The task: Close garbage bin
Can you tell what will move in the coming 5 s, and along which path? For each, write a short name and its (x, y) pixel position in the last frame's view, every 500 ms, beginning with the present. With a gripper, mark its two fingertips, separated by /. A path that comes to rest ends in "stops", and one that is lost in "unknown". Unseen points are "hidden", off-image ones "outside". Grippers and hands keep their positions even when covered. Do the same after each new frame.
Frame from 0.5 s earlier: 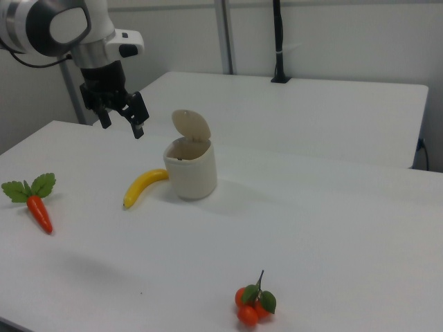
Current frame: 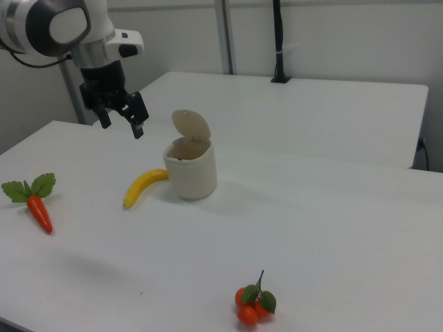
gripper: (139, 136)/(110, 127) (139, 136)/(110, 127) (143, 135)/(111, 129) (136, 138)/(122, 136) (133, 128)/(133, 128) (146, 122)/(145, 122) (169, 103)/(169, 103) (184, 96)/(184, 96) (188, 96)/(188, 96) (192, 104)/(192, 104) (193, 110)/(193, 110)

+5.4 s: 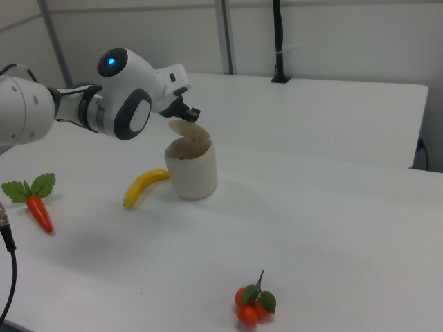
cream garbage bin lid: (190, 130) (189, 139) (188, 146) stops
gripper: (194, 120)/(194, 120) (188, 133)/(188, 133) (186, 149)/(186, 149) (186, 152)/(186, 152) (186, 153)/(186, 153) (187, 150)/(187, 150) (171, 147)/(156, 143) (152, 141)/(124, 131) (129, 128)/(101, 118) (124, 128)/(93, 121) unknown

